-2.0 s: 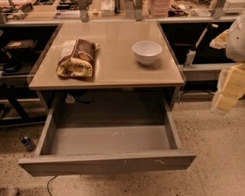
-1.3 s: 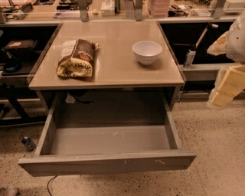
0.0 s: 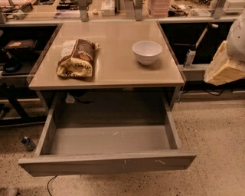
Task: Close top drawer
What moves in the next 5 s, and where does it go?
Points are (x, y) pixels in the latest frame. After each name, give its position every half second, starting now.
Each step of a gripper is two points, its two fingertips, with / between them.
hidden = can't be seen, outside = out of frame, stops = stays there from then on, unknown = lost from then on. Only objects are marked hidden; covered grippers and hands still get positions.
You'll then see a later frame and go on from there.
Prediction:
gray wooden drawer: (108, 133) (108, 133) (108, 133) (108, 133) (108, 133) (108, 133) (108, 133) (108, 131) (108, 128) stops
robot gripper with yellow fingers: (206, 80)/(206, 76) (207, 106)/(207, 102) (205, 142)/(206, 138) (203, 151)/(204, 147) (192, 167)/(193, 163) (179, 176)/(180, 171) (170, 175)/(171, 171) (165, 168)/(166, 164) (162, 161)/(163, 157) stops

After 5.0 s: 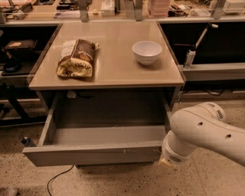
gray wooden drawer: (108, 127) (108, 121) (108, 119) (108, 119) (108, 119) (108, 119) (108, 119) (108, 118) (108, 117) (108, 115) (108, 113)
robot gripper with yellow fingers: (162, 162)/(163, 155) (161, 182)/(164, 141) (160, 189)/(164, 136) (160, 177)/(163, 145) (159, 167)/(161, 146) (157, 157)/(159, 145) (156, 147)/(157, 144) (153, 144)/(155, 140) (151, 141)/(152, 137) (149, 142)/(151, 133) (148, 151)/(151, 127)

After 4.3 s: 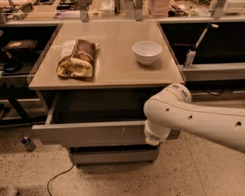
gray wooden drawer: (108, 116) (108, 114) (108, 111) (108, 109) stops
robot gripper with yellow fingers: (150, 139)/(150, 135) (148, 148)/(151, 129) (147, 158)/(151, 123) (146, 164)/(152, 118) (147, 159)/(151, 122) (149, 145)/(150, 132) (147, 134)/(148, 131) (145, 129)/(146, 125) (142, 123)/(142, 120) (140, 121)/(141, 118) (139, 119)/(140, 116)

